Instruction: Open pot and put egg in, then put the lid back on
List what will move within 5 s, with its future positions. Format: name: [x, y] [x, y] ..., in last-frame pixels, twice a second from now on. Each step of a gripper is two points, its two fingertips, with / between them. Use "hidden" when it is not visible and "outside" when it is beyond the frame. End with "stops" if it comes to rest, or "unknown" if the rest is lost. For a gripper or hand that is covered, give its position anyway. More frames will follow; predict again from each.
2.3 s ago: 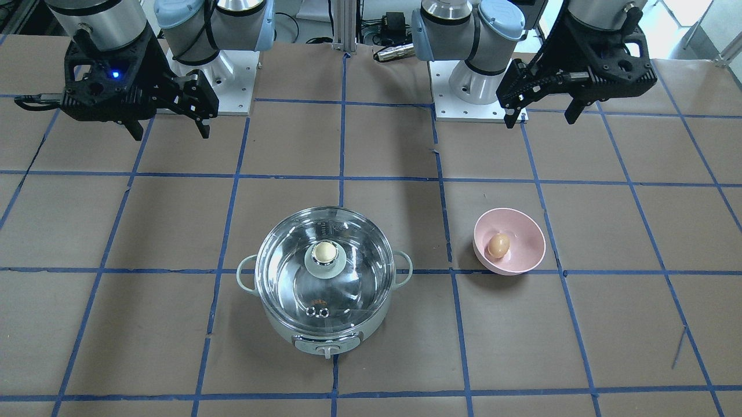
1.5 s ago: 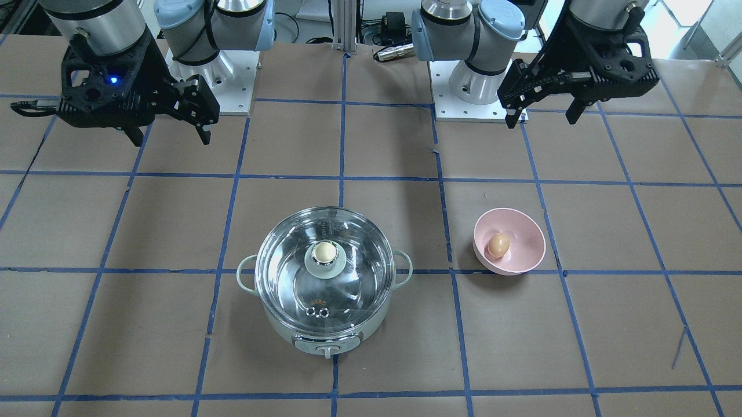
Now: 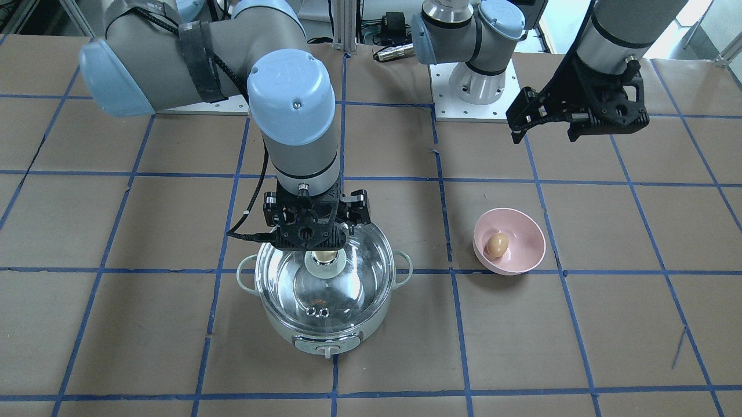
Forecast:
glass pot lid with knob: [325, 266] [325, 266] [325, 266] [325, 266] [324, 265] [324, 261] [287, 232] [241, 196] [195, 161] [187, 157] [184, 158]
robot's left gripper: [568, 138]/[518, 140] [563, 179]/[518, 183] [547, 204]/[506, 208] [539, 211]/[499, 218] [530, 222]/[493, 230] [527, 236]/[489, 241] [526, 241]/[487, 244] [526, 243]/[487, 243] [526, 247]/[486, 242] [523, 245]/[484, 239] [518, 244]/[484, 238]
robot's right gripper: [347, 231]/[292, 231] [344, 247]/[293, 246] [347, 254]/[297, 254] [346, 258]/[301, 258] [338, 260]/[310, 261] [337, 252]/[308, 253] [323, 193]/[291, 194] [278, 170]/[245, 168] [202, 137]/[169, 134] [191, 139]/[158, 137] [189, 138]/[157, 136]

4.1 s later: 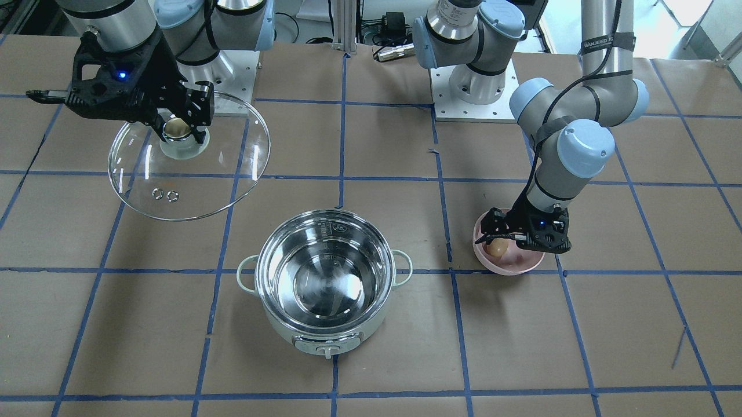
brown egg: [497, 246] [499, 246] [500, 246] [501, 247] [504, 248] [507, 248] [507, 249] [499, 250] [490, 250] [443, 254] [390, 259]
robot's left gripper: [526, 247]/[487, 242] [522, 244]/[484, 239] [517, 244]/[485, 238] [508, 243]/[490, 240] [509, 244]/[490, 240] [510, 245]/[492, 241] [519, 245]/[500, 242] [525, 240]/[505, 237] [504, 247]/[482, 243] [456, 249]/[432, 246] [398, 251]/[373, 248]

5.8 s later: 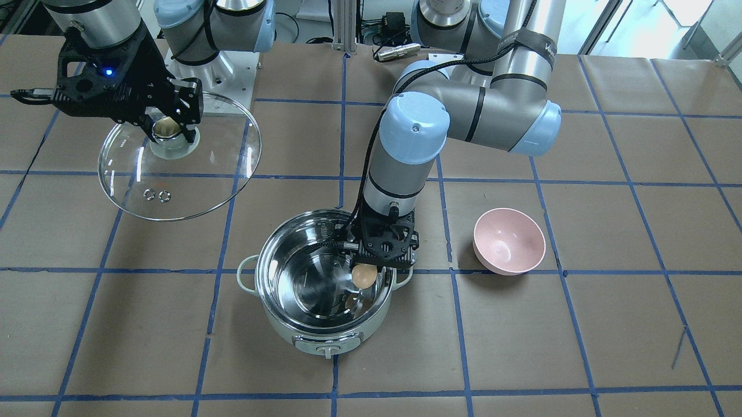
glass pot lid with knob: [180, 156] [188, 171] [196, 185] [269, 222] [327, 253] [326, 258] [325, 264] stops
robot's left gripper: [375, 267]/[351, 263] [382, 267]/[345, 261] [473, 245]/[419, 244] [545, 166]/[494, 171] [558, 130]/[506, 137] [551, 131]/[499, 133] [558, 127]/[505, 131] [569, 121]/[513, 124] stops
robot's right gripper: [188, 136]/[155, 135] [188, 136]/[155, 135] [201, 159]/[167, 158] [296, 209]/[263, 211] [342, 238]/[313, 246] [340, 247]/[313, 256] [338, 250]/[311, 258] [338, 253]/[311, 261] stops

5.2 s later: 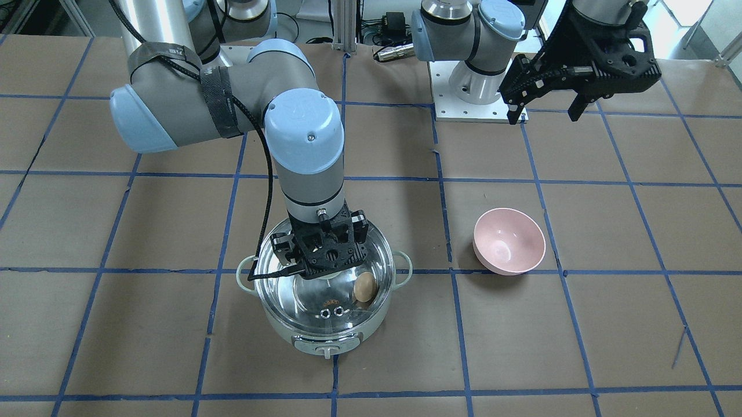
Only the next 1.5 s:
robot's right gripper: [340, 257]/[305, 267] [349, 242]/[294, 256] [282, 182]/[217, 190] [223, 147]/[160, 148]

